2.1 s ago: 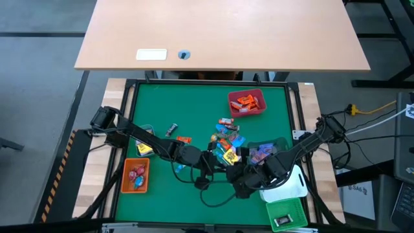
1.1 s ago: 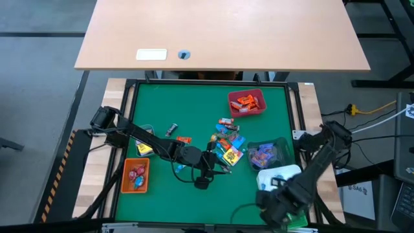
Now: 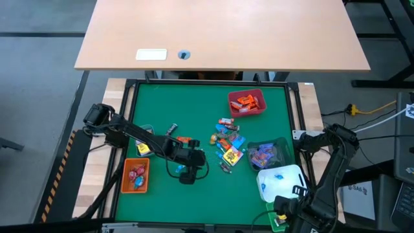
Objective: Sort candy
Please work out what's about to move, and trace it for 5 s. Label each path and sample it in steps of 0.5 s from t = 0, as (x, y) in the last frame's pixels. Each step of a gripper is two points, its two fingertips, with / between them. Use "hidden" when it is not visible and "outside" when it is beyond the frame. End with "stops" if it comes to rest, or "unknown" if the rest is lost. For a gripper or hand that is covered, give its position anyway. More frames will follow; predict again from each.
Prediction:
robot's left gripper: (203, 163)/(202, 169) (194, 163)/(193, 169) (188, 160)/(188, 166) (188, 163)/(188, 168) (188, 167)/(188, 172) (186, 167)/(186, 170) (196, 172)/(196, 172) (213, 166)/(213, 166) (217, 166)/(217, 166) stops
robot's right gripper: (291, 217)/(292, 215) (290, 219)/(293, 212) (284, 218)/(287, 208) (271, 210)/(275, 200) (267, 207)/(271, 197) (256, 198)/(259, 188) (235, 180)/(237, 171) (224, 172)/(225, 163) (220, 172)/(220, 163) (219, 174)/(219, 164) (219, 169)/(219, 168)

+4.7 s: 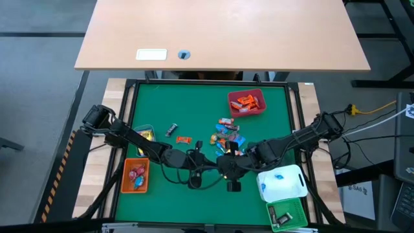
robot's right gripper: (219, 172)/(219, 165) (219, 169)/(219, 168) (229, 169)/(229, 169) (262, 170)/(262, 170) (280, 182)/(281, 182) (283, 188)/(284, 181) (285, 195)/(287, 187) (250, 189)/(250, 181) (232, 178)/(233, 170) (228, 172)/(229, 165) (229, 173)/(230, 166)

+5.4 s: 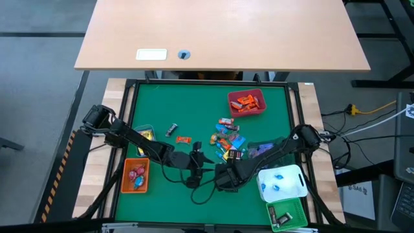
robot's left gripper: (214, 164)/(214, 170) (207, 164)/(207, 170) (207, 164)/(207, 170) (207, 164)/(207, 170) (207, 164)/(207, 170) (207, 164)/(207, 170) (207, 164)/(207, 169) (209, 157)/(209, 163) (208, 144)/(210, 152) (193, 143)/(194, 150) (194, 140)/(193, 147)
robot's right gripper: (228, 172)/(229, 165) (228, 172)/(229, 165) (228, 173)/(229, 166) (229, 172)/(229, 169) (236, 178)/(236, 177) (266, 199)/(266, 199) (288, 216)/(289, 214) (288, 219)/(291, 212) (280, 215)/(282, 207) (266, 204)/(269, 197) (256, 194)/(257, 186)

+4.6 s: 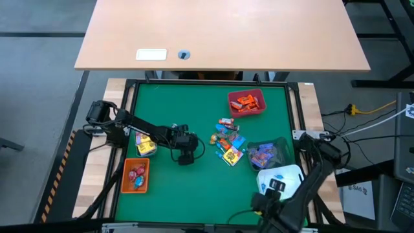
orange wrapped candy: hidden hidden hidden hidden (201, 149) (207, 158) (211, 164) (212, 165) (212, 165) hidden hidden
robot's left gripper: (192, 142)/(193, 150) (191, 138)/(190, 146) (182, 136)/(181, 143) (182, 137)/(181, 143) (194, 148)/(194, 149) (203, 158)/(203, 159) (208, 166)/(207, 167) (208, 167)/(207, 168) (209, 164)/(208, 166) (210, 151)/(210, 156) (205, 138)/(206, 143)
robot's right gripper: (263, 202)/(266, 195) (255, 192)/(256, 184) (248, 183)/(248, 175) (253, 173)/(254, 166) (236, 164)/(236, 157) (217, 168)/(216, 161) (215, 172)/(214, 164) (214, 169)/(214, 167) (214, 165)/(214, 165) (220, 146)/(220, 146) (241, 110)/(241, 110)

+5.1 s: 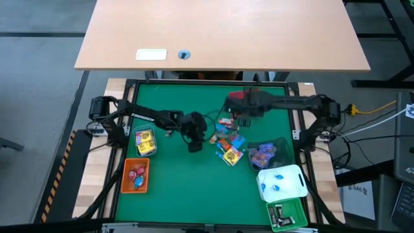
robot's left gripper: (205, 137)/(206, 142) (205, 135)/(205, 140) (187, 135)/(188, 140) (174, 125)/(177, 129) (173, 127)/(176, 131) (172, 129)/(174, 133) (178, 133)/(179, 133) (203, 149)/(203, 150) (220, 156)/(220, 156) (224, 154)/(223, 154) (224, 153)/(224, 154)
robot's right gripper: (244, 105)/(244, 105) (253, 102)/(253, 102) (252, 106)/(254, 100) (250, 110)/(253, 103) (250, 110)/(253, 103) (252, 111)/(255, 104) (250, 117)/(252, 109) (237, 139)/(236, 130) (226, 151)/(223, 142) (225, 154)/(223, 145) (224, 151)/(224, 149)

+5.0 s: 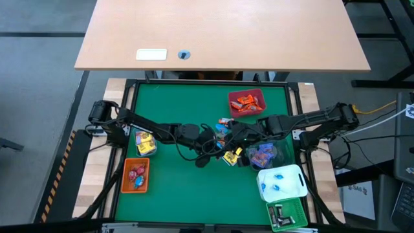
dark wrapped chocolate bar: hidden hidden (234, 161) (256, 192) hidden hidden hidden hidden hidden (287, 209) (287, 209)
robot's left gripper: (224, 153)/(224, 154) (224, 153)/(224, 154) (222, 148)/(223, 153) (222, 149)/(222, 153) (222, 149)/(222, 153) (222, 149)/(222, 153) (222, 146)/(223, 151) (216, 134)/(218, 141) (216, 130)/(219, 137) (214, 132)/(217, 138) (212, 132)/(215, 139)
robot's right gripper: (224, 151)/(224, 149) (223, 151)/(223, 150) (237, 159)/(237, 159) (257, 189)/(257, 189) (285, 207)/(285, 207) (290, 210)/(290, 209) (290, 213)/(292, 206) (290, 213)/(293, 207) (283, 211)/(286, 205) (267, 198)/(268, 192) (254, 186)/(255, 179)

